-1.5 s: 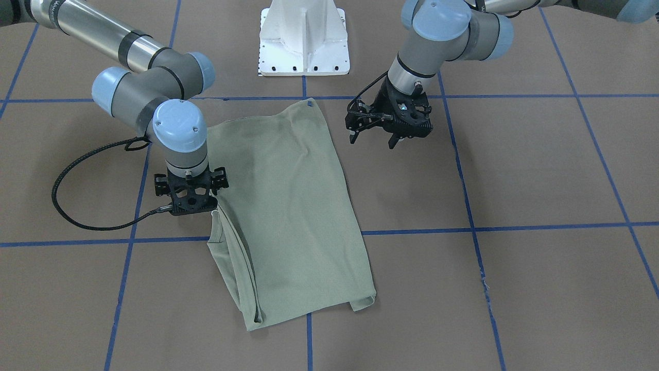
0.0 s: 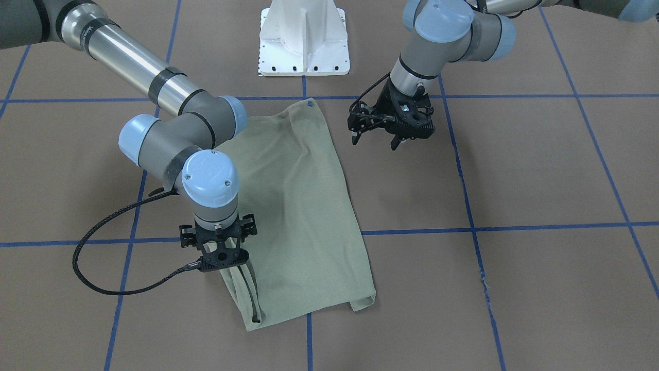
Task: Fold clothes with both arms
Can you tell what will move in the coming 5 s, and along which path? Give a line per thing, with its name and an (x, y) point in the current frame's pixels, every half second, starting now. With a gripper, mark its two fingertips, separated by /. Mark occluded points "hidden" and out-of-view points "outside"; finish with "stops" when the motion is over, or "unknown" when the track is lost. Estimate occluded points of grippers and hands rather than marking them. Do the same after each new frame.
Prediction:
sage green garment: (287, 214) (286, 215) (285, 216) (284, 216) (284, 216) (284, 216) (284, 216) (285, 217) (286, 219) (291, 213) (296, 202)
robot's left gripper: (390, 149)/(354, 143) (390, 149)/(354, 143) (388, 148)/(353, 142) (389, 149)/(353, 143) (358, 118)/(326, 120) (336, 109)/(309, 120) (323, 114)/(299, 126) (319, 110)/(300, 120) (315, 123)/(312, 125) (333, 115)/(331, 116) (332, 94)/(331, 94)
robot's right gripper: (241, 236)/(201, 244) (236, 244)/(197, 251) (216, 261)/(174, 267) (217, 266)/(175, 273) (217, 223)/(173, 233) (205, 195)/(161, 204) (202, 195)/(158, 204) (200, 196)/(156, 203) (198, 196)/(154, 204) (211, 189)/(169, 194) (246, 154)/(209, 150)

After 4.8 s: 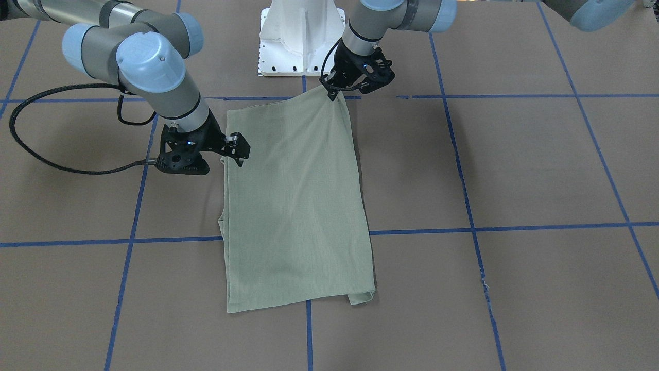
sage green garment: (295, 203) (296, 201) (297, 198) (298, 196) (298, 195) (298, 194) (298, 194) (299, 190) (299, 179) (299, 169) (299, 170)
robot's left gripper: (334, 99)/(332, 100) (332, 91)/(331, 92) (333, 91)/(331, 92) (332, 91)/(330, 92) (332, 91)/(330, 91) (331, 90)/(330, 91) (330, 89)/(329, 90) (330, 88)/(328, 89) (330, 82)/(329, 83) (336, 64)/(335, 65) (347, 91)/(345, 91)
robot's right gripper: (233, 171)/(194, 171) (260, 130)/(227, 120) (265, 114)/(238, 101) (263, 110)/(236, 96) (262, 108)/(238, 96) (259, 109)/(241, 100) (257, 112)/(243, 105) (252, 110)/(251, 109) (257, 96)/(255, 95) (253, 69)/(251, 68) (253, 81)/(251, 80)

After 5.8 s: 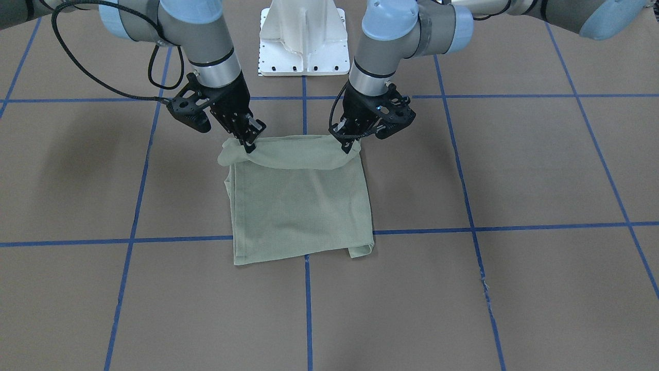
robot's left gripper: (347, 157)/(345, 158) (352, 200)/(350, 201) (372, 217)/(349, 229) (397, 226)/(364, 242) (466, 225)/(428, 231) (592, 221)/(545, 217) outside outside outside outside outside
robot's right gripper: (251, 153)/(249, 152) (255, 211)/(253, 209) (264, 240)/(252, 232) (266, 252)/(236, 231) (231, 243)/(195, 226) (94, 190)/(48, 185) outside outside outside outside outside

